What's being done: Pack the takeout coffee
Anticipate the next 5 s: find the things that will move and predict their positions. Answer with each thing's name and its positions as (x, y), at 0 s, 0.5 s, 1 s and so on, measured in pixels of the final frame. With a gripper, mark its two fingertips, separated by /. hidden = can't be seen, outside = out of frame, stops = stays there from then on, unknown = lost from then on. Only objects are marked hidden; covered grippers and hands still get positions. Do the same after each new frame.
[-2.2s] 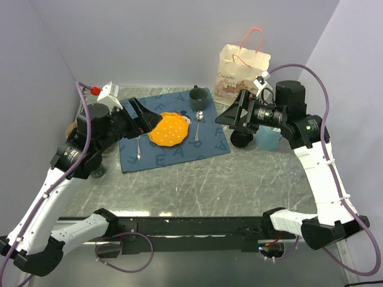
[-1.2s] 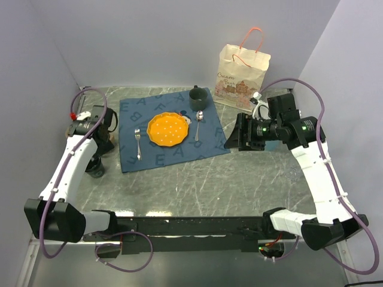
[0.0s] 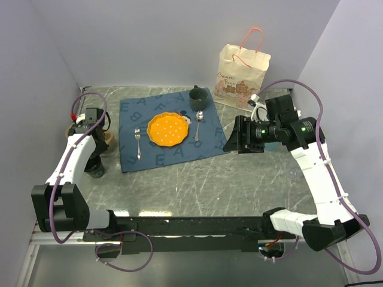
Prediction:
dark takeout coffee cup: (93, 164) (92, 165) (92, 166) (91, 167) (90, 167) (90, 167) (89, 167) (89, 165) (89, 161) (89, 149) (116, 141)
robot's left gripper: (93, 156)/(98, 154) (95, 158)/(99, 156) (96, 158)/(98, 157) (96, 158)/(97, 157) (94, 157)/(94, 156) (94, 156)/(94, 156) (94, 157)/(94, 157) (89, 157)/(89, 157) (88, 154)/(88, 154) (88, 141)/(88, 141) (110, 126)/(110, 126)

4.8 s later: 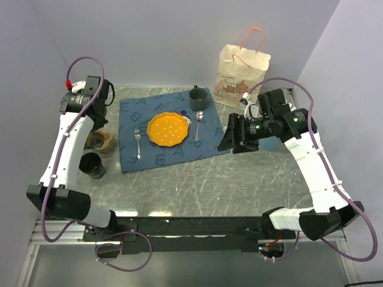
dark takeout coffee cup: (90, 138) (146, 145) (177, 173) (182, 179) (185, 179) stops
robot's left gripper: (91, 130)/(91, 130) (150, 138)/(150, 138) (186, 171)/(186, 171) (189, 174)/(194, 176) (182, 155)/(204, 155) (159, 155)/(178, 152) (159, 152)/(178, 152) (161, 153)/(180, 153) stops
robot's right gripper: (218, 149)/(232, 151) (225, 134)/(240, 137) (254, 123)/(270, 128) (259, 121)/(275, 127) (245, 128)/(261, 133) (230, 130)/(244, 132) (241, 127)/(249, 127) (240, 129)/(247, 128) (237, 132)/(243, 132) stops

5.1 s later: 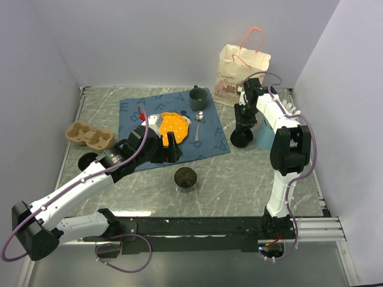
black cup lid: (242, 137) (242, 137) (245, 136) (247, 129) (232, 124) (206, 122) (204, 128) (204, 131) (201, 133) (185, 146) (185, 173)
robot's left gripper: (162, 152)/(181, 153) (161, 152)/(181, 152) (162, 151)/(181, 152) (160, 150)/(180, 151) (162, 142)/(180, 141) (175, 124)/(185, 121) (195, 131)/(199, 128) (200, 131)/(202, 129) (201, 130)/(201, 130) (185, 141)/(185, 141) (192, 172)/(192, 172)
robot's right gripper: (237, 131)/(241, 131) (238, 132)/(240, 132) (239, 133)/(241, 133) (241, 130)/(243, 130) (224, 114)/(225, 114) (207, 119)/(207, 119) (206, 128)/(206, 128) (205, 130)/(205, 130) (204, 131)/(204, 131) (207, 137)/(217, 137) (225, 142)/(243, 144)

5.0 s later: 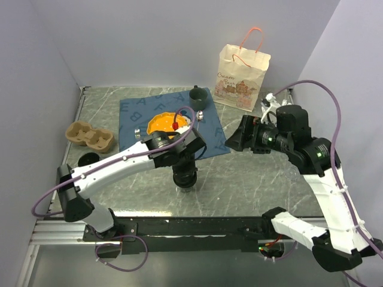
robot's left gripper: (192, 173)/(192, 173) (192, 174)/(192, 174) (192, 174)/(192, 174) (193, 174)/(193, 174) (194, 174)/(194, 174) (194, 172)/(194, 172) (192, 175)/(193, 175) (191, 176)/(195, 176) (186, 164)/(198, 164) (162, 170)/(178, 168) (169, 171)/(183, 171)
robot's right gripper: (227, 142)/(245, 144) (241, 140)/(260, 142) (240, 139)/(260, 142) (240, 139)/(260, 142) (241, 139)/(262, 141) (240, 139)/(261, 140) (240, 138)/(261, 140) (240, 138)/(261, 140) (236, 142)/(255, 143) (207, 161)/(222, 162) (198, 166)/(210, 167)

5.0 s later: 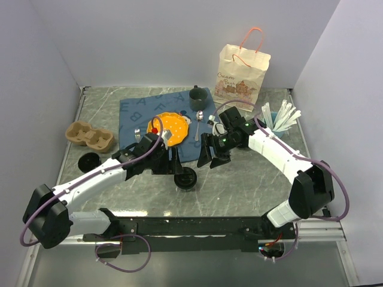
robot's left gripper: (169, 171)/(183, 171) (174, 175)/(184, 175) (175, 175)/(184, 175) (176, 174)/(185, 174) (178, 174)/(186, 174) (178, 174)/(186, 174) (178, 174)/(186, 174) (178, 175)/(186, 174) (178, 175)/(186, 174) (174, 176)/(185, 175) (171, 178)/(182, 176)
robot's right gripper: (198, 166)/(210, 167) (197, 167)/(208, 168) (200, 172)/(207, 172) (198, 170)/(203, 171) (198, 175)/(201, 175) (198, 172)/(201, 173) (191, 169)/(201, 169) (191, 173)/(199, 173) (191, 173)/(197, 173) (190, 175)/(195, 176) (187, 177)/(192, 179)

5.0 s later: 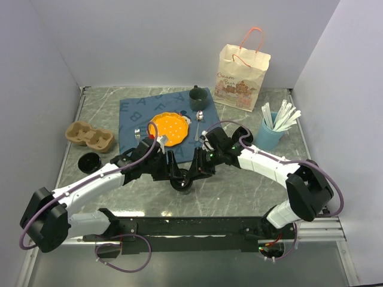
robot's left gripper: (171, 178)/(182, 176) (171, 182)/(180, 179) (175, 180)/(182, 179) (175, 180)/(182, 179) (176, 179)/(183, 178) stops
robot's right gripper: (187, 177)/(192, 179) (188, 178)/(193, 180) (191, 175)/(201, 177) (199, 165)/(203, 166) (195, 169)/(198, 169) (194, 172)/(196, 172) (195, 172)/(196, 173) (195, 173)/(197, 173) (197, 173)/(200, 173) (199, 180)/(202, 181) (197, 185)/(199, 186)

